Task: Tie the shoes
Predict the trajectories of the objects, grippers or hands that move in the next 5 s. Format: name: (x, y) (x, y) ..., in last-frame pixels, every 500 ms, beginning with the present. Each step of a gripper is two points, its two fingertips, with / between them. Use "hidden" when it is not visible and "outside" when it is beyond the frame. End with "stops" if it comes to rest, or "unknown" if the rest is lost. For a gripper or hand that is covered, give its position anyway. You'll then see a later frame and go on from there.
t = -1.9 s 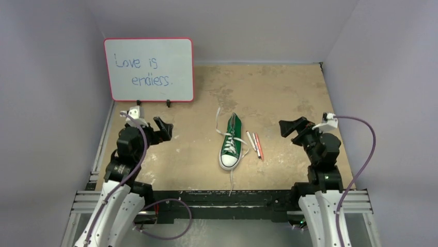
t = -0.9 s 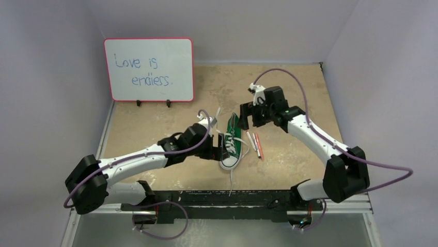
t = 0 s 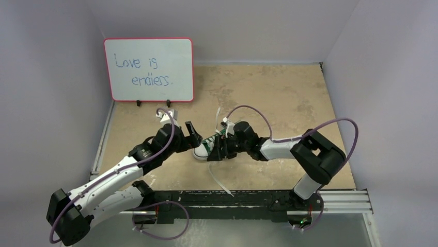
green sneaker with white laces: (218, 144) (220, 143) (221, 141) (214, 139) (207, 138) (207, 138) (208, 138) (214, 136) (220, 138) (224, 139) (224, 139)
robot's left gripper: (183, 142)/(201, 137) (187, 156)/(203, 149) (200, 154)/(213, 146) (187, 133)/(201, 124) (185, 135)/(199, 126) (187, 140)/(200, 131) (187, 142)/(200, 133) (201, 131)/(213, 123) (200, 135)/(216, 130) (194, 150)/(210, 146) (196, 159)/(213, 160)
robot's right gripper: (208, 158)/(217, 156) (232, 123)/(246, 118) (232, 128)/(241, 125) (217, 156)/(227, 152) (224, 119)/(237, 116) (213, 110)/(226, 110) (223, 118)/(223, 118) (245, 120)/(245, 120) (255, 124)/(255, 124) (244, 142)/(244, 142) (236, 148)/(236, 148)

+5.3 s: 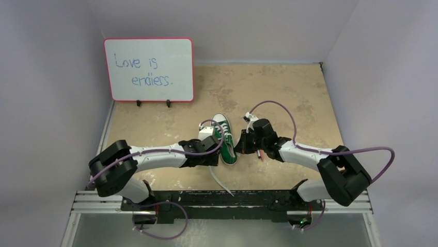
robot's left gripper: (202, 159)/(215, 161) (208, 157)/(208, 158) (198, 150)/(198, 150) (189, 147)/(200, 148) (201, 144)/(208, 145) (201, 144)/(202, 144) (211, 130)/(211, 131) (207, 138)/(207, 139) (202, 144)/(202, 144) (202, 145)/(203, 145) (211, 138)/(211, 138)
robot's right gripper: (234, 149)/(234, 149) (230, 151)/(230, 151) (237, 150)/(237, 150) (250, 138)/(250, 138) (250, 139)/(250, 139) (254, 136)/(254, 136) (239, 116)/(239, 116) (208, 113)/(208, 113) (189, 130)/(189, 130) (188, 132)/(188, 132) (211, 110)/(211, 110)

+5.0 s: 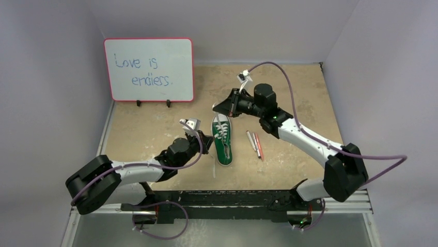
robot's left gripper: (213, 136)/(214, 136) (221, 129)/(221, 129) (225, 131)/(225, 131) (221, 129)/(222, 129) (225, 129)/(226, 129) (225, 128)/(226, 128) (225, 124)/(226, 125) (226, 123)/(228, 124) (227, 124)/(228, 124) (223, 130)/(224, 131) (219, 138)/(220, 138)
robot's right gripper: (213, 109)/(213, 109) (217, 110)/(217, 110) (217, 109)/(217, 109) (218, 110)/(218, 110) (217, 110)/(217, 110) (217, 110)/(217, 110) (217, 110)/(217, 110) (217, 110)/(217, 110) (218, 110)/(218, 110) (216, 103)/(216, 103) (196, 127)/(201, 127)

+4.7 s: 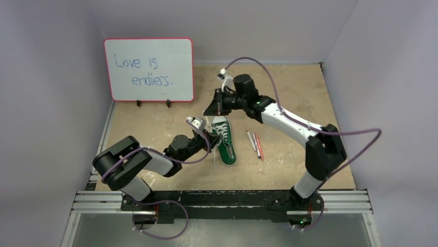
robot's right gripper: (204, 114)/(204, 114) (212, 115)/(221, 115) (228, 140)/(238, 138) (230, 130)/(234, 131) (225, 136)/(232, 134) (219, 143)/(223, 142) (221, 139)/(221, 139) (239, 134)/(239, 134) (232, 143)/(242, 140) (225, 142)/(228, 142) (246, 137)/(254, 136)

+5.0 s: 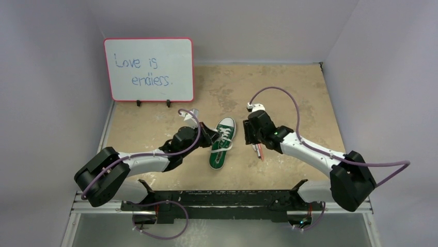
robot's left gripper: (220, 133)/(221, 133) (220, 133)/(220, 133) (221, 134)/(221, 134) (221, 133)/(221, 133) (221, 133)/(222, 133) (222, 133)/(222, 133) (222, 134)/(223, 134) (219, 133)/(221, 133) (217, 133)/(221, 133) (217, 136)/(221, 136) (204, 138)/(214, 138)
robot's right gripper: (246, 138)/(254, 136) (228, 145)/(236, 144) (238, 141)/(238, 141) (244, 134)/(244, 134) (243, 149)/(248, 147) (238, 155)/(244, 153) (246, 144)/(246, 144) (238, 121)/(238, 121) (229, 118)/(229, 118) (225, 115)/(225, 115) (222, 119)/(222, 119)

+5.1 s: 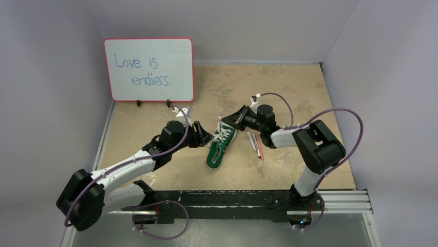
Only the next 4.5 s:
robot's left gripper: (206, 136)/(212, 136) (215, 143)/(217, 143) (217, 139)/(219, 139) (215, 138)/(218, 138) (218, 139)/(221, 139) (219, 138)/(223, 138) (219, 138)/(223, 138) (219, 139)/(223, 139) (216, 142)/(220, 141) (215, 138)/(220, 138)
robot's right gripper: (222, 119)/(222, 119) (222, 119)/(222, 119) (220, 120)/(220, 120) (222, 121)/(222, 121) (225, 123)/(225, 123) (223, 130)/(223, 130) (228, 134)/(228, 134) (220, 136)/(220, 136) stops

